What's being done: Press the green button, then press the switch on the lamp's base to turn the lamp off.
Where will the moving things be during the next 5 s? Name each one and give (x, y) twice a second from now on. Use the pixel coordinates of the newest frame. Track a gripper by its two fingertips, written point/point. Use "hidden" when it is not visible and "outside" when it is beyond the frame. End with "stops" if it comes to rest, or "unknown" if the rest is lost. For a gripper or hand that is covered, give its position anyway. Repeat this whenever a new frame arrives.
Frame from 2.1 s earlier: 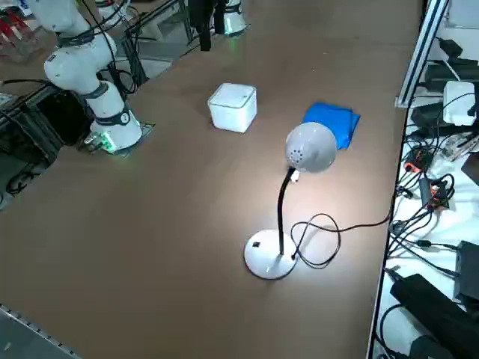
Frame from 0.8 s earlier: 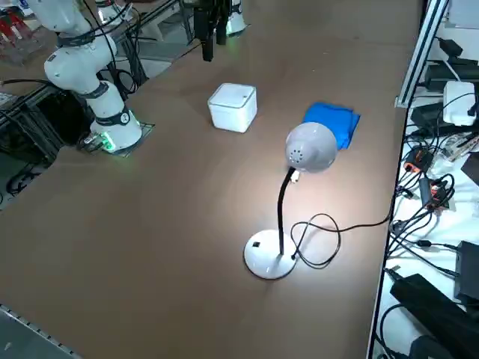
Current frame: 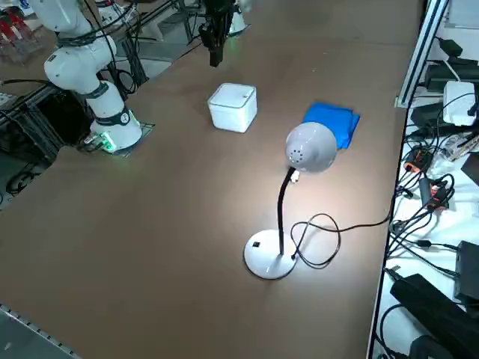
gripper: (216, 64)/(216, 63) (247, 108)/(247, 108) (273, 140)/(273, 140) (294, 152)/(294, 152) (294, 160)/(294, 160) stops

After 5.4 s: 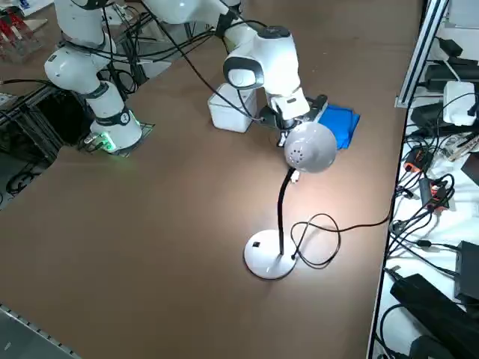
gripper: (296, 161)/(297, 160) (297, 150)/(297, 150) (255, 144)/(256, 143) (220, 184)/(221, 184) (221, 218)/(221, 218) (246, 230)/(246, 230) (252, 233)/(253, 233) (257, 239)/(257, 239) (253, 243)/(254, 243) (256, 241)/(256, 241) (257, 240)/(257, 240)

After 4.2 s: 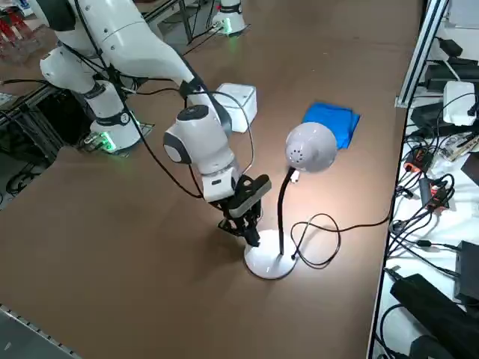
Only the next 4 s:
gripper: (254, 243)/(254, 242) (257, 239)/(258, 239) (256, 241)/(256, 241) (255, 243)/(255, 243) (255, 243)/(255, 243) (253, 241)/(254, 240) (253, 238)/(254, 237) (247, 217)/(247, 217) (215, 171)/(219, 168)

